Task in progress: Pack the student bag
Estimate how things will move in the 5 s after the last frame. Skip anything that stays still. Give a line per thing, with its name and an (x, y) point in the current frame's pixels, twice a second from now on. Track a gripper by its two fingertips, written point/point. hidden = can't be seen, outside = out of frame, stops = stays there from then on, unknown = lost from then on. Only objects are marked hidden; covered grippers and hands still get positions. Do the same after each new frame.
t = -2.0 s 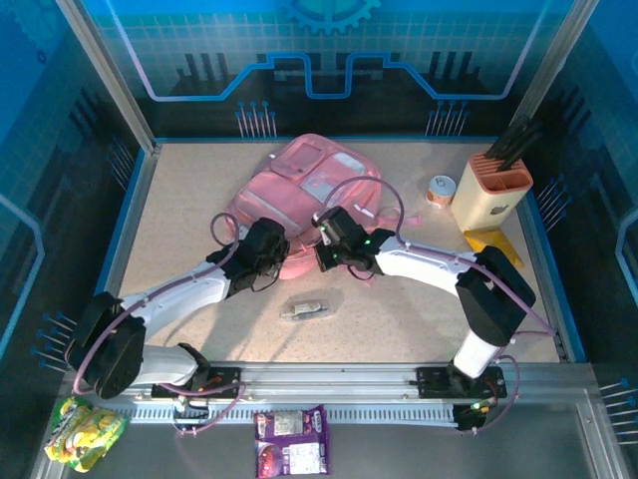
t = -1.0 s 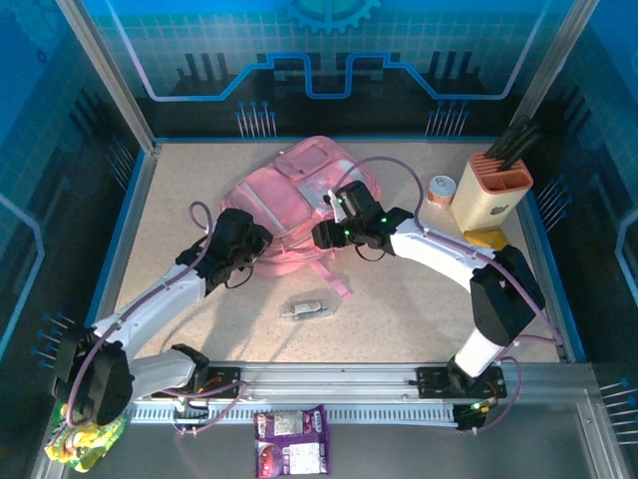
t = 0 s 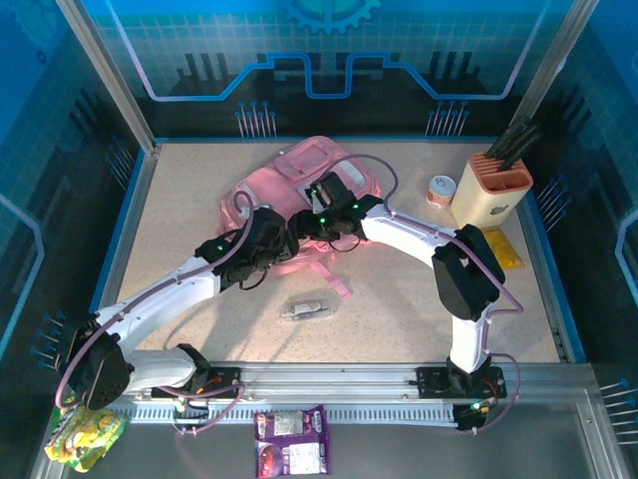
pink backpack: (300, 206) (300, 205) (300, 205) (300, 205) (300, 205) (301, 206) (302, 206) (307, 208) (310, 209) stops
robot's left gripper: (273, 246)/(291, 241) (271, 250)/(289, 246) (278, 250)/(293, 247) (279, 254)/(291, 250) (283, 250)/(283, 250) (270, 242)/(271, 242) (294, 241)/(294, 241) (334, 237)/(334, 237) (339, 240)/(340, 240) (339, 241)/(339, 241) (305, 244)/(305, 244)
robot's right gripper: (292, 233)/(308, 234) (296, 227)/(309, 229) (301, 227)/(302, 227) (301, 226)/(301, 227) (302, 226)/(302, 226) (315, 219)/(315, 220) (321, 203)/(326, 205) (341, 199)/(355, 208) (348, 217)/(358, 225) (344, 220)/(344, 221) (358, 207)/(359, 208)

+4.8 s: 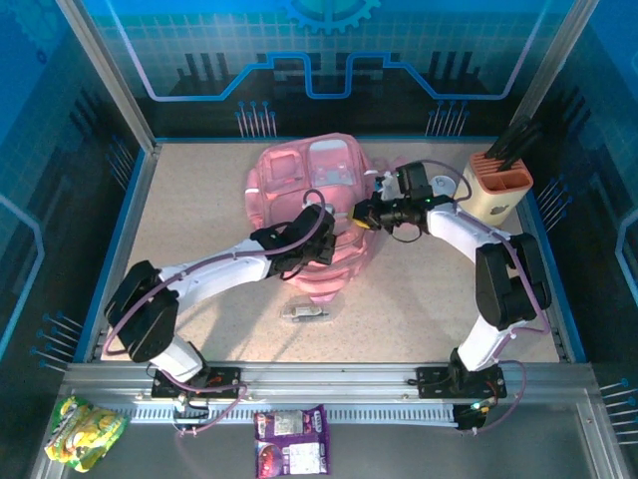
robot's left gripper: (325, 243)/(325, 243) (311, 244)/(312, 244) (326, 243)/(326, 243) (310, 240)/(310, 240) (283, 222)/(283, 222) (270, 232)/(289, 231) (255, 265)/(285, 253) (236, 276)/(266, 260) (231, 277)/(261, 260) stops
robot's right gripper: (350, 217)/(352, 218) (349, 206)/(361, 215) (348, 223)/(356, 228) (361, 210)/(361, 210) (352, 210)/(353, 211) (338, 223)/(356, 227) (318, 319)/(340, 293) (317, 333)/(335, 304) (309, 324)/(326, 296) (305, 337)/(318, 311) (312, 335)/(321, 318)

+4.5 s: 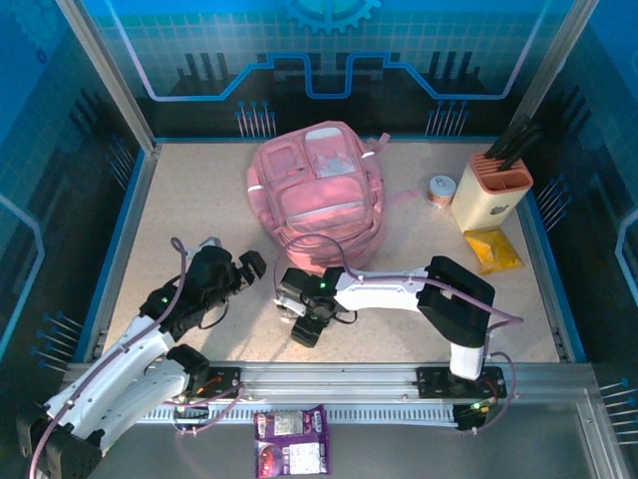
pink backpack: (317, 197) (317, 197) (317, 197) (317, 197) (317, 197) (317, 197) (317, 197) (317, 197) (317, 197) (320, 205) (321, 212)
clear plastic stationery case: (304, 313) (312, 305) (319, 297) (327, 288) (359, 268) (383, 251) (382, 251) (380, 251) (376, 248) (367, 237) hidden
robot's left gripper: (229, 280)/(258, 262) (231, 281)/(261, 263) (232, 280)/(262, 262) (231, 241)/(267, 235) (294, 205)/(324, 227) (315, 202)/(335, 229) (313, 208)/(332, 237) (310, 189)/(329, 213) (322, 206)/(324, 210) (339, 206)/(341, 207) (335, 212)/(337, 213)
robot's right gripper: (305, 336)/(318, 311) (312, 335)/(321, 318) (313, 333)/(320, 320) (333, 307)/(343, 297) (376, 276)/(389, 273) (383, 272)/(395, 270) (381, 273)/(393, 272) (381, 273)/(392, 272) (378, 273)/(390, 272) (363, 247)/(375, 247) (347, 224)/(362, 229)

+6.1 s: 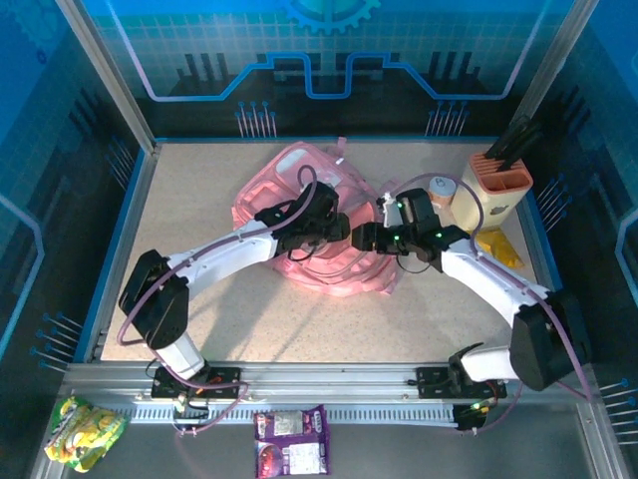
pink backpack: (317, 219) (317, 219) (317, 219) (324, 214) (330, 212) (331, 212) (331, 212) (328, 213) (321, 217) (312, 222) (302, 227)
robot's left gripper: (330, 228)/(344, 226) (286, 255)/(306, 242) (289, 254)/(303, 240) (311, 241)/(313, 239) (330, 241)/(331, 240) (331, 240)/(331, 239) (330, 239)/(331, 238) (328, 237)/(329, 236) (311, 241)/(311, 240) (293, 239)/(293, 238) (246, 224)/(259, 212)
robot's right gripper: (352, 239)/(367, 240) (349, 259)/(370, 257) (340, 269)/(363, 262) (339, 274)/(357, 269) (336, 265)/(348, 265) (335, 259)/(345, 260) (341, 257)/(347, 257) (345, 256)/(346, 256) (353, 263)/(353, 262) (357, 253)/(358, 253) (303, 278)/(304, 277)

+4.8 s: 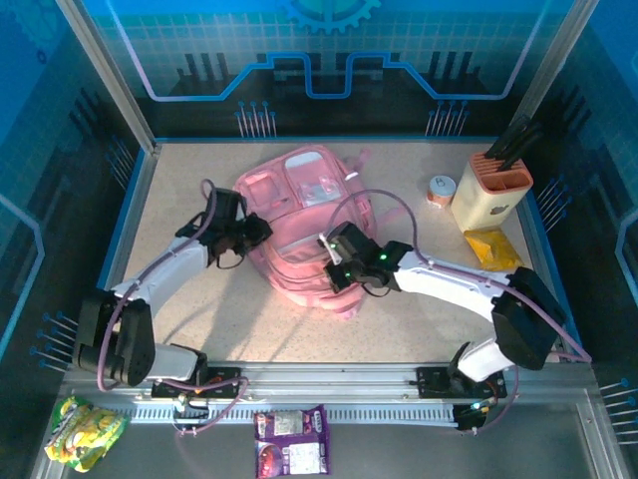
pink backpack: (306, 225) (298, 229) (295, 228) (292, 227) (291, 227) (291, 226) (291, 224) (291, 224) (291, 224) (295, 222) (298, 221)
robot's left gripper: (266, 234)/(269, 232) (243, 241)/(256, 223) (268, 259)/(272, 252) (252, 249)/(253, 248) (244, 248)/(255, 231) (280, 256)/(285, 247) (275, 248)/(275, 247) (275, 248)/(279, 243) (217, 241)/(245, 220) (192, 239)/(227, 233) (199, 224)/(233, 221)
robot's right gripper: (331, 271)/(332, 271) (303, 277)/(303, 277) (307, 277)/(308, 277) (331, 270)/(332, 269) (320, 269)/(320, 268) (318, 268)/(319, 268) (336, 248)/(336, 247) (334, 240)/(339, 238) (383, 215)/(419, 212) (425, 226)/(459, 227) (411, 226)/(444, 221)

